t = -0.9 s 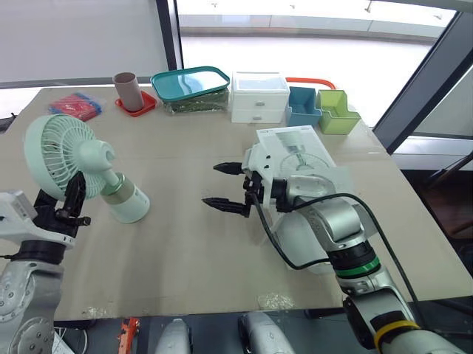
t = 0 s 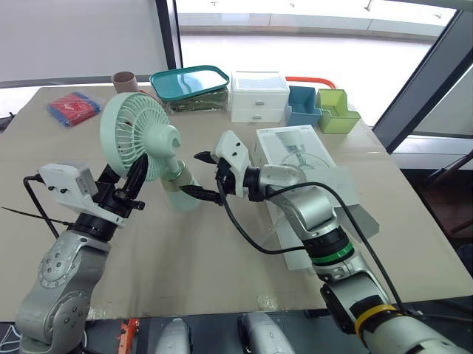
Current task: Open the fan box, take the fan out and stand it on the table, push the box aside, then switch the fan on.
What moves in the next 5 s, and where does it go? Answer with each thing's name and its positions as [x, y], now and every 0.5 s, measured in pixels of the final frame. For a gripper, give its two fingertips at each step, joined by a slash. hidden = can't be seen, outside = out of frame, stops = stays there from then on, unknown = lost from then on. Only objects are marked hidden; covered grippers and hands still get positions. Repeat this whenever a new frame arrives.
mint green desk fan: [146, 147] [149, 148] [153, 149] [155, 150] [156, 151] [157, 151] [163, 148] [175, 153] [176, 171] [176, 184] [176, 188]
left gripper: [120, 156]/[146, 153] [123, 157]/[148, 154] [126, 157]/[151, 155] [128, 158]/[153, 156] [129, 159]/[154, 157] [122, 152]/[160, 157] [102, 161]/[136, 171] [77, 170]/[101, 179] [118, 192]/[130, 197] [148, 208]/[151, 212] [159, 217]/[163, 221]
right gripper: [194, 156]/[178, 187] [187, 156]/[174, 183] [181, 156]/[171, 178] [177, 158]/[170, 174] [177, 164]/[172, 173] [177, 164]/[172, 172] [183, 161]/[179, 169] [192, 166]/[189, 175] [194, 184]/[191, 192] [194, 195]/[191, 204] [193, 197]/[190, 208]

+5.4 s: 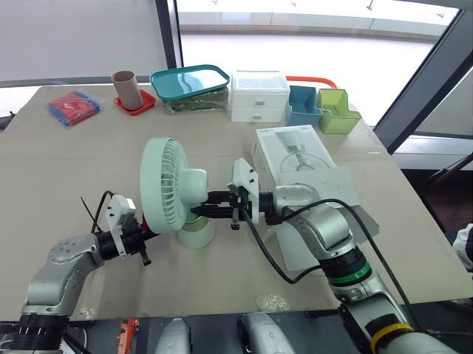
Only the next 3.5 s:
left gripper: [169, 224]/[171, 228] [172, 223]/[175, 227] [177, 223]/[180, 226] [179, 223]/[182, 226] [179, 223]/[182, 226] [176, 223]/[179, 226] [163, 216]/[166, 219] [147, 207]/[150, 211]
right gripper: [193, 198]/[190, 210] [193, 198]/[190, 209] [194, 197]/[191, 209] [195, 197]/[192, 209] [195, 197]/[192, 209] [194, 196]/[191, 208] [195, 192]/[192, 213] [197, 188]/[193, 218]

